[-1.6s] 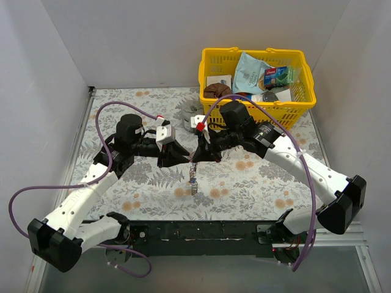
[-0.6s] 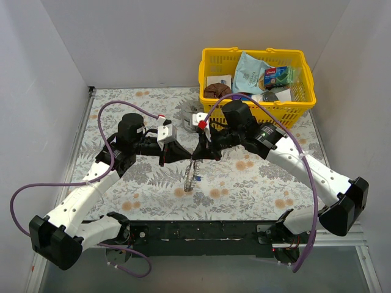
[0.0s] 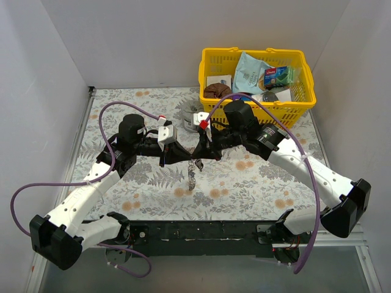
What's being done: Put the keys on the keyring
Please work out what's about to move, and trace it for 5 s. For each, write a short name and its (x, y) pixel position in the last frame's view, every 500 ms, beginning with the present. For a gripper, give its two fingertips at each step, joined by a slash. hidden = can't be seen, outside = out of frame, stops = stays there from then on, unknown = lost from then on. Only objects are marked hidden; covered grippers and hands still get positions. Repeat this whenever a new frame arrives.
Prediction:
large metal keyring disc: (192, 170) (192, 170) (193, 170) (192, 166) (187, 167) (185, 167) (181, 169) (190, 175) (195, 173) (191, 170) (191, 173)
key with solid blue tag: hidden hidden (190, 179) hidden hidden (177, 172) hidden hidden hidden (188, 170) hidden
key with black head: (199, 164) (198, 163) (196, 161) (196, 159) (194, 161) (191, 159) (191, 162) (191, 162) hidden hidden hidden
robot's right gripper: (191, 156)/(191, 156) (193, 161)/(193, 150) (199, 154)/(199, 142) (195, 156)/(195, 149) (192, 153)/(192, 153) (192, 154)/(192, 154) (192, 158)/(192, 158) (197, 160)/(196, 148) (196, 155)/(195, 144) (190, 158)/(189, 153) (188, 156)/(188, 153)

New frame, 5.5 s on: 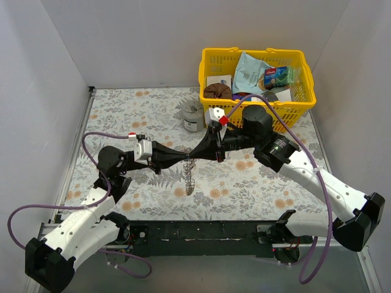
large metal keyring disc: (189, 172) (192, 172) (194, 172) (193, 171) (192, 169) (192, 170) (194, 167) (194, 166) (193, 166) (188, 167) (196, 169)
key with solid blue tag: hidden hidden (201, 177) hidden hidden (193, 180) (191, 180) (193, 178) (195, 177) hidden hidden
robot's left gripper: (188, 154)/(189, 156) (189, 142)/(190, 154) (191, 150)/(191, 157) (193, 152)/(193, 157) (194, 153)/(194, 155) (192, 152)/(192, 153) (190, 148)/(190, 150) (190, 148)/(190, 150) (190, 148)/(190, 150) (191, 151)/(191, 153) (191, 153)/(191, 155)
robot's right gripper: (188, 155)/(188, 155) (189, 154)/(189, 154) (193, 155)/(193, 155) (192, 154)/(192, 154) (193, 155)/(193, 153) (197, 148)/(198, 137) (196, 152)/(197, 146) (196, 150)/(196, 149) (195, 151)/(195, 151) (193, 153)/(193, 153) (192, 154)/(192, 154)

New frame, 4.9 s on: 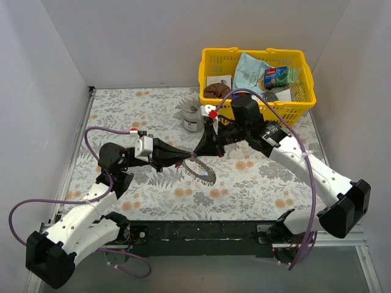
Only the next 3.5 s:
large metal keyring disc: (197, 168) (194, 169) (189, 171) (197, 160) (206, 148) (209, 162) (210, 171) (210, 171)
key with red tag: (178, 164) hidden hidden hidden hidden hidden hidden (187, 179)
key with black head: hidden (197, 161) (194, 164) hidden hidden hidden (209, 178) (209, 178)
robot's left gripper: (191, 153)/(191, 155) (191, 153)/(191, 155) (191, 154)/(192, 156) (201, 147)/(201, 148) (208, 134)/(208, 135) (196, 166)/(207, 177) (190, 159)/(203, 167) (164, 149)/(181, 144)
robot's right gripper: (192, 154)/(192, 154) (196, 154)/(196, 154) (205, 159)/(210, 142) (215, 158)/(222, 140) (216, 160)/(224, 143) (216, 163)/(223, 148) (215, 162)/(223, 147) (228, 151)/(242, 143)

